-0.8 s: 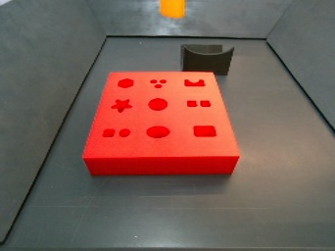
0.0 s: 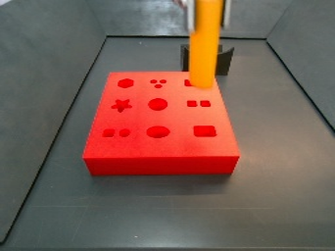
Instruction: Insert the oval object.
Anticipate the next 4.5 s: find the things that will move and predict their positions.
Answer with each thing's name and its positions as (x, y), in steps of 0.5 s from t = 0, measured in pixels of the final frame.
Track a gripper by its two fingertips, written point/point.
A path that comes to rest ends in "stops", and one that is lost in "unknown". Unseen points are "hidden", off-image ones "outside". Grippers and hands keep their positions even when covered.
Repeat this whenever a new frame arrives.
orange oval peg: (205, 41) (203, 68) (190, 83) (174, 90) (162, 100) (161, 100) (160, 102) (158, 110) (156, 118) (154, 125)
robot gripper: (193, 31)/(223, 26) (192, 63)/(217, 56) (183, 80)/(204, 71) (168, 89)/(185, 78) (158, 99)/(171, 86) (157, 100)/(170, 87) (157, 102)/(168, 89) (154, 111)/(166, 98) (152, 120)/(163, 108) (150, 128)/(161, 116)

